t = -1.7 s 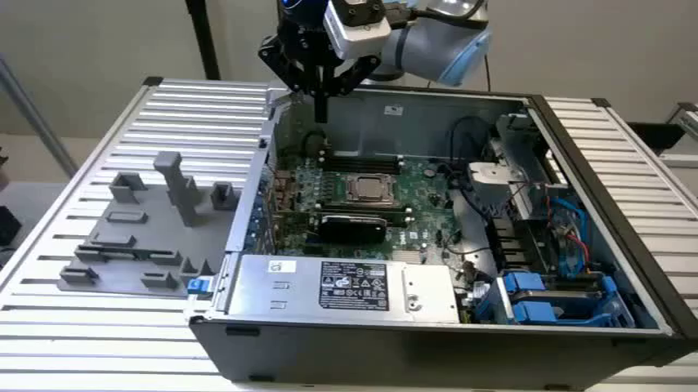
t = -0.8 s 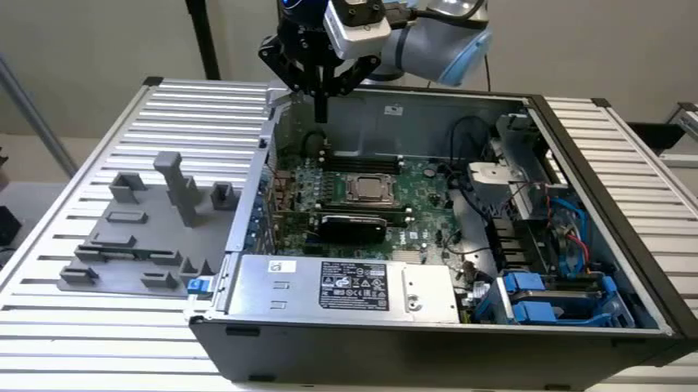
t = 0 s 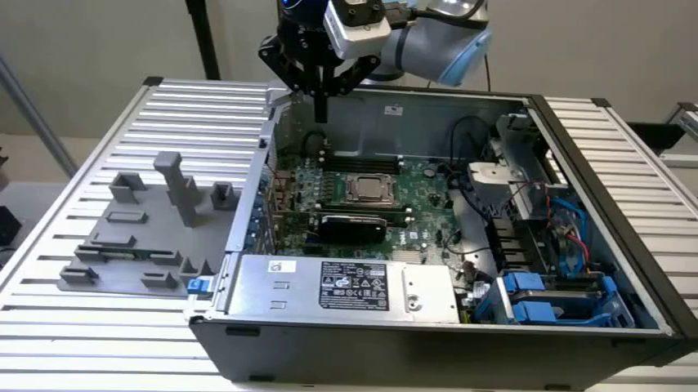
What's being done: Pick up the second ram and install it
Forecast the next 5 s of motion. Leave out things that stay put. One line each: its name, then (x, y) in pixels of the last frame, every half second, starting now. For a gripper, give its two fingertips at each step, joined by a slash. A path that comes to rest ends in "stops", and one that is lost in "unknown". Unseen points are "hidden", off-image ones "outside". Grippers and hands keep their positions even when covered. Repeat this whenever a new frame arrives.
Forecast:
gripper: (322, 120)/(322, 120) (314, 121)/(314, 121) (295, 123)/(295, 123) (275, 125)/(275, 125) (255, 127)/(255, 127) (235, 129)/(235, 129) (214, 132)/(214, 132) (194, 135)/(194, 135) (174, 141)/(174, 141) (155, 147)/(155, 147) (137, 154)/(137, 154)

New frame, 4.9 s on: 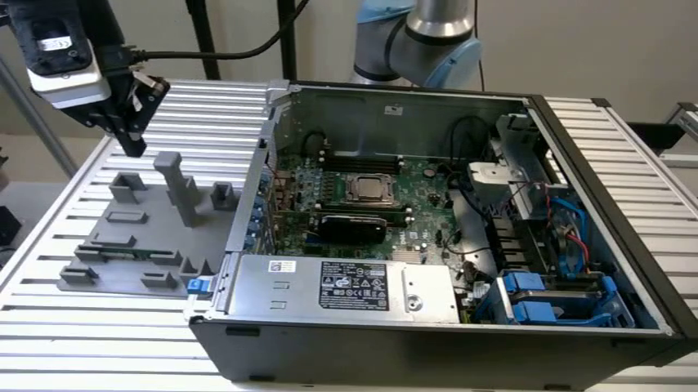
gripper: (141, 153)/(141, 153) (123, 159)/(123, 159) (107, 165)/(107, 165) (100, 169)/(100, 169) stops

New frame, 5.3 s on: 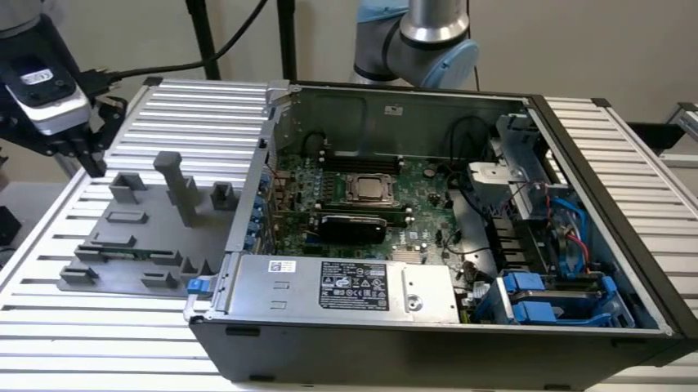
gripper: (101, 173)/(101, 173) (101, 175)/(101, 175) (102, 177)/(102, 177) (103, 179)/(103, 179) (103, 182)/(103, 182) (104, 184)/(104, 184) (105, 187)/(105, 187) (105, 189)/(105, 189) (106, 191)/(106, 191) stops

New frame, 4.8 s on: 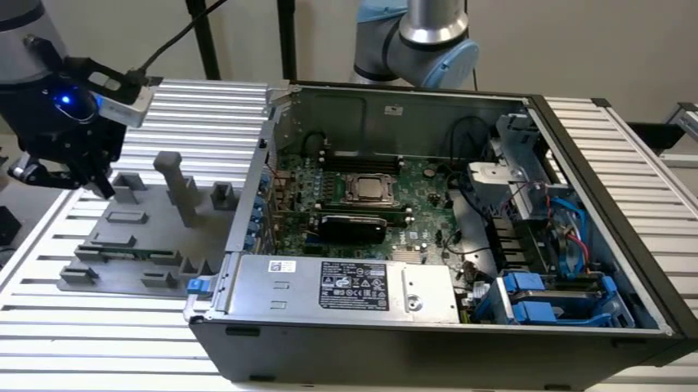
gripper: (107, 195)/(107, 195) (107, 197)/(107, 197) (108, 199)/(108, 199) (109, 202)/(109, 202) (110, 206)/(110, 206) (111, 212)/(111, 212) (113, 217)/(113, 217) (128, 192)/(95, 242) (130, 197)/(100, 247) (131, 201)/(103, 252) (133, 206)/(106, 257)

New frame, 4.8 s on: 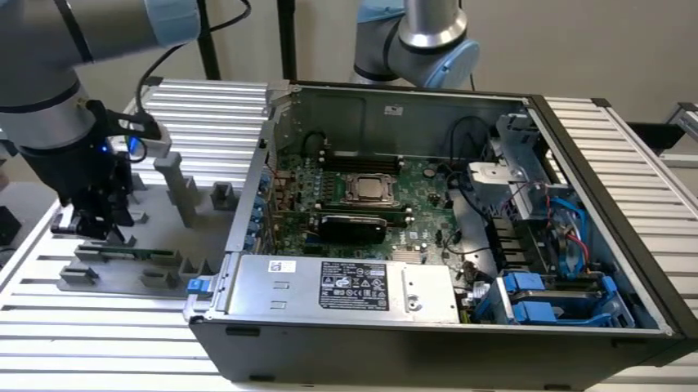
gripper: (132, 204)/(105, 255) (134, 210)/(108, 260) (136, 215)/(110, 266) (138, 219)/(113, 270) (140, 222)/(115, 273) (140, 223)/(116, 273) (141, 223)/(117, 274) (142, 224)/(118, 274) (133, 253)/(133, 253) stops

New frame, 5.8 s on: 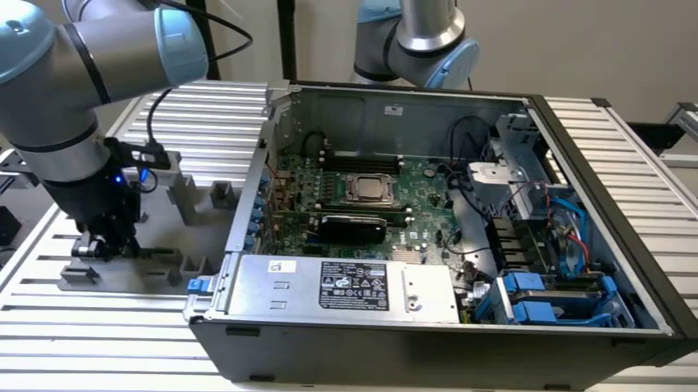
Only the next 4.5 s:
green RAM stick: (128, 252) (127, 251) (126, 250) (126, 249) (125, 247) (121, 240) (116, 230) (109, 220) (102, 209) (96, 201)
gripper: (133, 254)/(133, 254) (133, 254)/(133, 254) (133, 254)/(133, 254) (132, 253)/(132, 253) (130, 250)/(130, 250) (125, 242)/(125, 242) (118, 233)/(118, 233) (111, 222)/(111, 222) (105, 211)/(105, 211) (99, 199)/(99, 199)

